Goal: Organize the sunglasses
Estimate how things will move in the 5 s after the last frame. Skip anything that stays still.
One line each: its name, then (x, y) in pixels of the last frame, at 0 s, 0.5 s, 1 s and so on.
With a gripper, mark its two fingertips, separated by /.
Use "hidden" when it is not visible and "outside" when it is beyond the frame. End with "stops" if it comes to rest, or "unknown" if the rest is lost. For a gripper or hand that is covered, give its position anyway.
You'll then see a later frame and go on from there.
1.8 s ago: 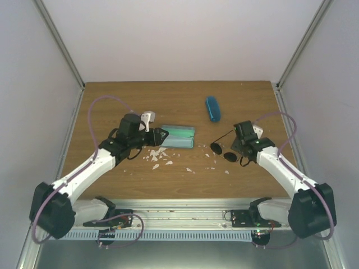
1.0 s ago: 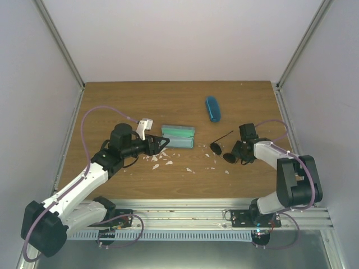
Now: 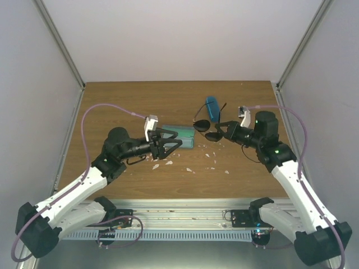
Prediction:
dark aviator sunglasses: (209, 126) (206, 129) (203, 133) (201, 132) (199, 132) (197, 132) (196, 133) (201, 140) (203, 137) (194, 126) (186, 132)
robot's left gripper: (177, 133)/(181, 142) (188, 133)/(191, 144) (192, 135)/(193, 143) (194, 136)/(195, 143) (196, 138)/(196, 139) (191, 136)/(191, 137) (190, 138)/(190, 138) (196, 144)/(196, 145) (199, 140)/(199, 141) (190, 127)/(190, 128) (181, 135)/(181, 135)
robot's right gripper: (216, 126)/(216, 126) (201, 126)/(201, 126) (198, 129)/(199, 129) (198, 130)/(198, 130) (198, 129)/(201, 132) (209, 127)/(214, 129) (207, 127)/(213, 131) (198, 129)/(201, 129) (201, 130)/(206, 128) (218, 122)/(232, 127) (229, 135)/(244, 142)

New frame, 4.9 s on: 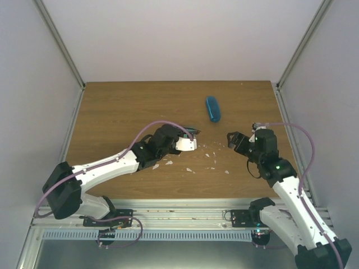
dark aviator sunglasses: (187, 132) (182, 137) (180, 140) (179, 138) stops
robot's left gripper: (182, 133)/(182, 133) (178, 145)/(178, 146) (177, 144)/(177, 145) (175, 145)/(175, 145) (176, 143)/(176, 149) (176, 139)/(176, 145) (176, 129)/(177, 136) (176, 128)/(178, 136) (167, 123)/(178, 131) (147, 138)/(156, 134) (155, 138)/(161, 135)
robot's right gripper: (228, 135)/(243, 142) (230, 137)/(246, 145) (229, 139)/(245, 147) (228, 141)/(243, 149) (228, 141)/(243, 149) (227, 142)/(242, 149) (226, 143)/(241, 150) (223, 144)/(238, 152) (215, 148)/(227, 154) (196, 141)/(206, 145) (188, 134)/(196, 137)

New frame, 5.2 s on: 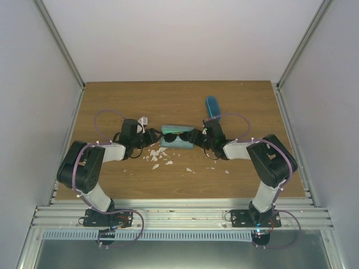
robot's left gripper: (157, 137)/(162, 134) (159, 136)/(164, 133) (160, 135)/(165, 133) (160, 136)/(165, 134) (161, 137)/(164, 136) (161, 139)/(164, 137) (162, 140)/(164, 139) (162, 143)/(164, 142) (162, 143)/(164, 142) (163, 140)/(165, 138) (160, 138)/(163, 136)
robot's right gripper: (186, 134)/(194, 138) (184, 134)/(190, 137) (184, 134)/(189, 137) (185, 140)/(192, 144) (187, 140)/(192, 142) (184, 140)/(188, 142) (181, 140)/(185, 142) (177, 144)/(181, 145) (180, 145)/(184, 145) (180, 144)/(184, 145) (180, 133)/(186, 134)

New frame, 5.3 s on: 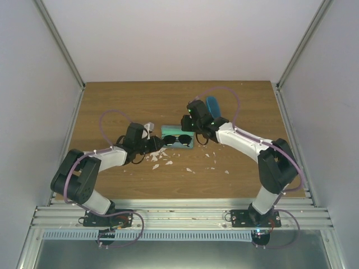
grey glasses case with green lining: (178, 137) (178, 137) (177, 139) (177, 140) (177, 140) (176, 144) (174, 146) (177, 140) (185, 128) (193, 117) (196, 112)
robot's left gripper: (162, 143)/(165, 143) (168, 153)/(169, 153) (169, 149)/(170, 148) (163, 152)/(164, 151) (152, 145)/(159, 142) (148, 142)/(157, 140) (146, 140)/(155, 137) (146, 140)/(155, 137) (146, 140)/(156, 137) (147, 139)/(157, 136) (143, 130)/(160, 128)
robot's right gripper: (182, 121)/(188, 122) (179, 122)/(186, 121) (177, 128)/(184, 128) (176, 142)/(184, 141) (174, 141)/(189, 132) (169, 149)/(182, 139) (175, 158)/(186, 148) (178, 154)/(189, 146) (193, 125)/(206, 122) (191, 122)/(205, 119) (194, 120)/(213, 119)

